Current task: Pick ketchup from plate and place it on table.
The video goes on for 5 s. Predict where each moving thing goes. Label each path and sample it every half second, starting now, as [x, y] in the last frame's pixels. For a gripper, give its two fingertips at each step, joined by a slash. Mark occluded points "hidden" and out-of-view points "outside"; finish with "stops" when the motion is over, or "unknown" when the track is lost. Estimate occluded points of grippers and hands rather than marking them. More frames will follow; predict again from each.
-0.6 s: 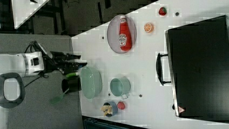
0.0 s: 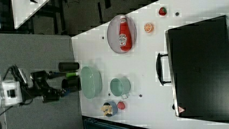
red ketchup bottle: [125, 35] [125, 35] [125, 35] [125, 35] [124, 34] [123, 33] [123, 32] [117, 32] [100, 33] [90, 39] [91, 49]
black robot gripper: [70, 91]/[66, 74] [98, 76]/[94, 68] [120, 61]/[116, 60] [122, 49]/[119, 48] [127, 44]/[123, 43] [131, 39]/[126, 38] [132, 36]/[127, 36] [126, 37]/[122, 36] [109, 39]/[104, 38] [100, 47]/[94, 46] [102, 58]/[96, 57]

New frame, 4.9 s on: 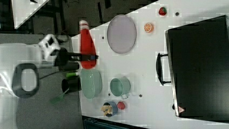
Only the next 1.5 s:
red ketchup bottle: [87, 47] [102, 53] [118, 59] [133, 65]
black robot gripper: [98, 57]/[92, 56] [113, 63]/[107, 61] [127, 68]/[121, 67] [141, 74]/[136, 72]

